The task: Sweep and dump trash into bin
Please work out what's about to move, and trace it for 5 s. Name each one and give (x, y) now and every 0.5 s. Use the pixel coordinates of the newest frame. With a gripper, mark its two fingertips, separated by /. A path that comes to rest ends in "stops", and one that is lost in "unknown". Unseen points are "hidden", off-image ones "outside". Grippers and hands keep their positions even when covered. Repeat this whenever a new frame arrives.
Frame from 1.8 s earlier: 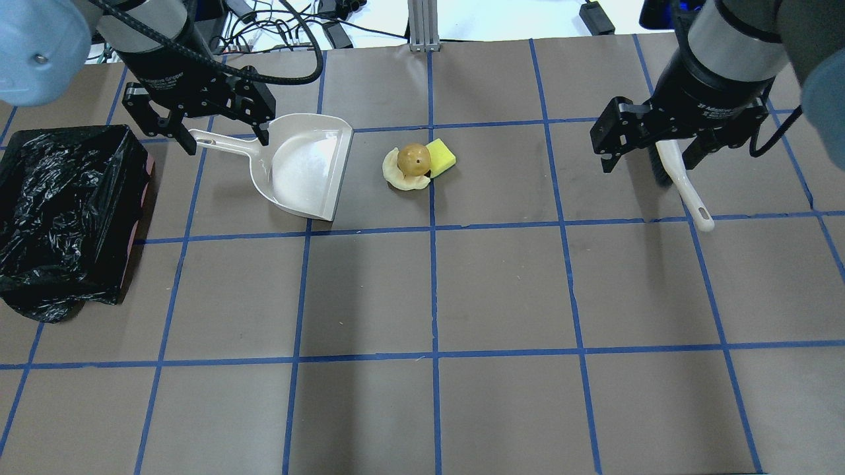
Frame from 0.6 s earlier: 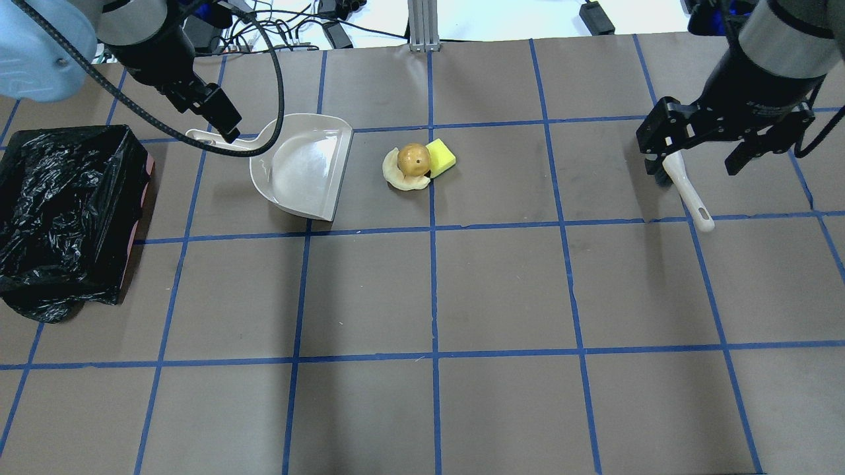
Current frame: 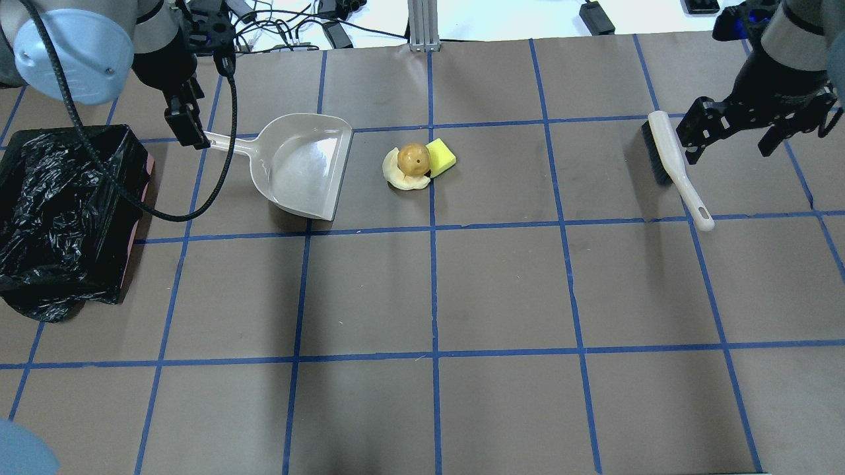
white hand brush with black bristles: (673, 165) (673, 165) (673, 165) (673, 165) (673, 165) (673, 165) (673, 165) (673, 165) (664, 160) (653, 154) (640, 148)
robot's left gripper: (198, 101)/(202, 146) (199, 108)/(185, 148) (210, 123)/(198, 160) (220, 129)/(209, 163) (220, 141)/(215, 157) (221, 141)/(218, 154) (226, 143)/(223, 156) stops
robot's right gripper: (691, 160)/(758, 153) (692, 185)/(748, 178) (680, 204)/(731, 199) (674, 211)/(720, 207) (672, 216)/(716, 212) (675, 219)/(716, 217) (674, 212)/(715, 211) (679, 212)/(706, 211) (683, 211)/(697, 210) (679, 201)/(692, 200) (646, 195)/(660, 195)

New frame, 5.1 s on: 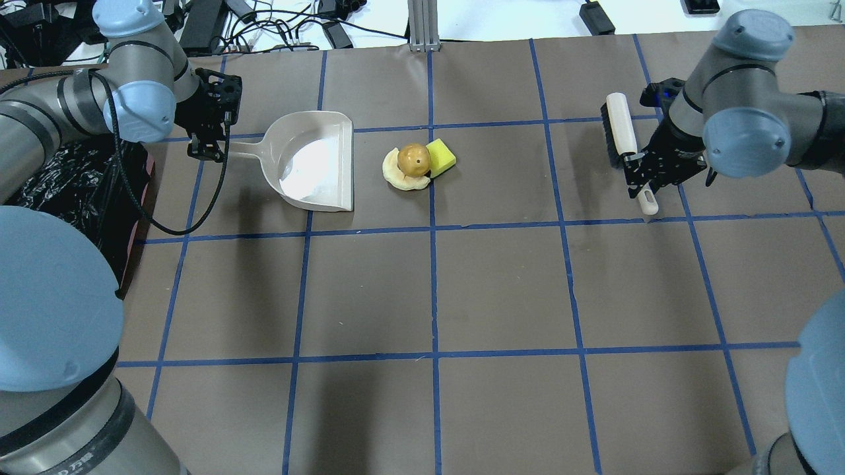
white hand brush with black bristles: (626, 148) (570, 144) (514, 152) (482, 162) (454, 170) (423, 172) (387, 171) (357, 173) (336, 168) stops
round brown potato: (413, 160) (413, 160) (413, 160) (413, 160) (409, 160) (393, 160) hidden hidden hidden hidden (288, 162)
pale curved food scrap: (401, 174) (401, 174) (401, 174) (401, 174) (395, 174) (379, 177) hidden (305, 199) (302, 194) (302, 190) (302, 187)
robot's right gripper: (633, 194)/(647, 194) (571, 189)/(585, 189) (516, 197)/(530, 197) (480, 208)/(494, 209) (454, 221)/(467, 222) (420, 218)/(434, 220) (379, 214)/(392, 218) (343, 218)/(356, 222) (315, 208)/(328, 214) (294, 205)/(307, 212) (318, 212)/(331, 218)

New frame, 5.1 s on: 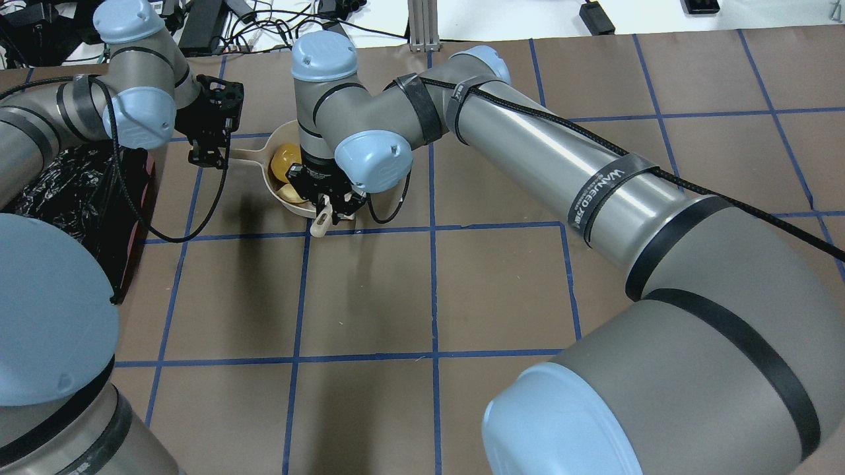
beige dustpan: (300, 166) (300, 166) (293, 161) (256, 158) (170, 163) (63, 176) (22, 189) (11, 193) (0, 196) (0, 193) (0, 189)
white hand brush with black bristles: (338, 173) (371, 172) (449, 139) (557, 128) (627, 131) (667, 144) (673, 152) (675, 157) (677, 163) (676, 167) (673, 174)
round brown potato: (288, 162) (289, 162) (281, 157) (243, 152) (158, 157) (48, 165) (2, 174) hidden hidden hidden hidden
yellow sponge piece: hidden (338, 156) (332, 150) (294, 149) (213, 157) (105, 170) (54, 182) (37, 189) (19, 198) (15, 197) (22, 200)
pale curved food scrap: (302, 186) (305, 185) (298, 179) (260, 178) (174, 185) (61, 197) (11, 208) hidden hidden hidden hidden
robot's left gripper: (227, 154)/(224, 168) (227, 154)/(225, 167) (219, 148)/(216, 161) (176, 141)/(173, 155) (80, 139)/(73, 154) outside outside outside outside outside outside
robot's right gripper: (323, 216)/(336, 221) (354, 220)/(367, 225) (448, 191)/(463, 193) (561, 179)/(577, 179) (649, 178)/(665, 178) (674, 196)/(690, 195) (683, 203)/(698, 202) (686, 209)/(701, 209) (685, 212)/(700, 211) (685, 213)/(699, 212) (677, 212)/(709, 211)

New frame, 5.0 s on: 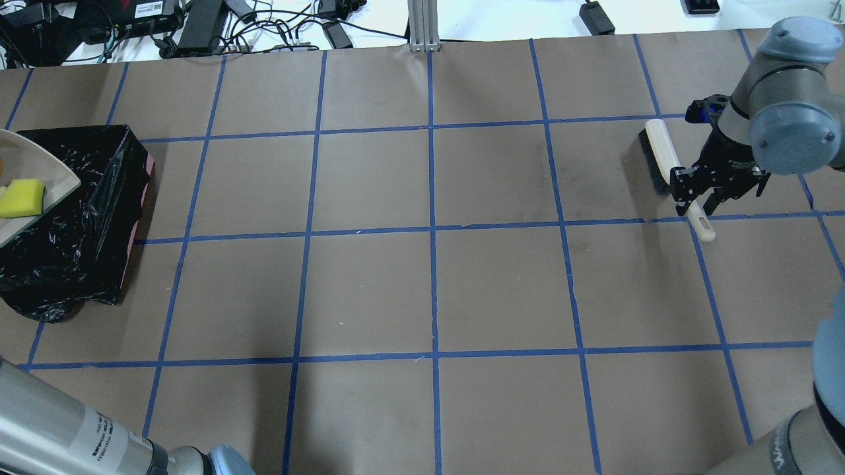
beige dustpan: (0, 189) (0, 183) (4, 177) (15, 171) (57, 163) (148, 152) (239, 141) (272, 160) (284, 160) (296, 159) (298, 163)
yellow sponge piece: (21, 199) (39, 231) (50, 252) (50, 252) (50, 252) hidden hidden hidden hidden hidden hidden
robot's left gripper: outside outside outside outside outside (64, 94)/(55, 110) (164, 113)/(158, 127) (198, 134)/(192, 147) (210, 139)/(205, 152) (222, 141)/(219, 154) (226, 146)/(221, 161)
robot's right gripper: (678, 212)/(708, 211) (689, 192)/(744, 189) (722, 148)/(790, 143) (668, 140)/(741, 130) (612, 155)/(681, 144) (611, 158)/(679, 147) (612, 165)/(679, 154) (612, 172)/(680, 161) stops

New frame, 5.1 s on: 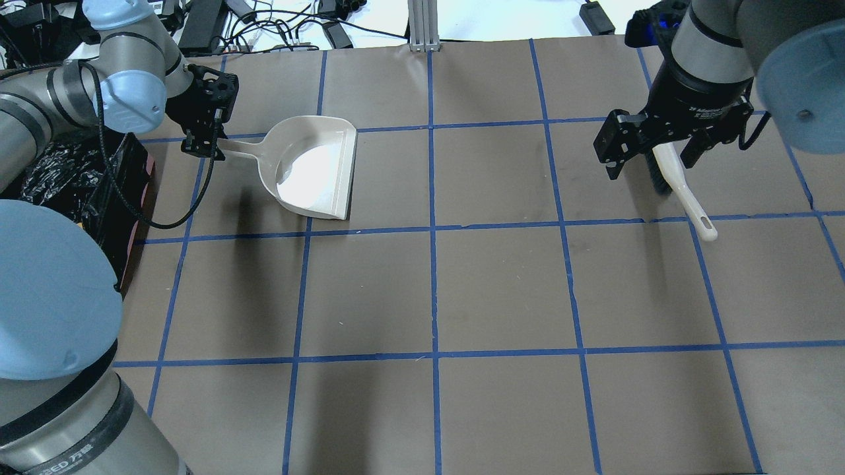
robot's left gripper: (224, 144)/(220, 160) (196, 99)/(190, 122) (185, 82)/(182, 108) (213, 83)/(219, 111) (212, 93)/(221, 124) (210, 93)/(218, 124) (210, 93)/(218, 125) (211, 95)/(228, 122) (206, 96)/(236, 118) (205, 95)/(255, 112) (203, 109)/(266, 111)
robot's right gripper: (613, 175)/(681, 165) (614, 182)/(682, 171) (615, 183)/(684, 172) (616, 183)/(685, 172) (614, 185)/(682, 174) (612, 188)/(680, 178) (610, 188)/(678, 177) (616, 178)/(688, 167) (622, 180)/(695, 168) (619, 189)/(691, 178) (623, 187)/(696, 175)

